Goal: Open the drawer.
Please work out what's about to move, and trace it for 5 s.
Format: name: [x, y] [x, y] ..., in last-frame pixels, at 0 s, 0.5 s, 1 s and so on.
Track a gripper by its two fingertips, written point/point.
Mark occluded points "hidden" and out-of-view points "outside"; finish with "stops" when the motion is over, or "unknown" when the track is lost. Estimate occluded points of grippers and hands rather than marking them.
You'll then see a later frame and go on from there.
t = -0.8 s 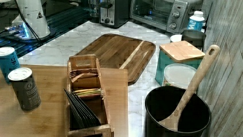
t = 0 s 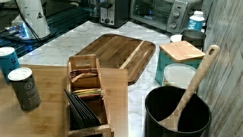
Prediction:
wooden drawer: hidden hidden hidden hidden hidden hidden hidden hidden [64, 82] [65, 76] [67, 69]
black robot gripper: outside outside [79, 40]/[89, 30] [76, 45]/[86, 35] [71, 53]/[82, 44] [66, 61]/[77, 52] [63, 68]/[75, 59] [66, 68]/[76, 61] [69, 65]/[77, 59] [78, 55]/[83, 49] [87, 45]/[89, 38]

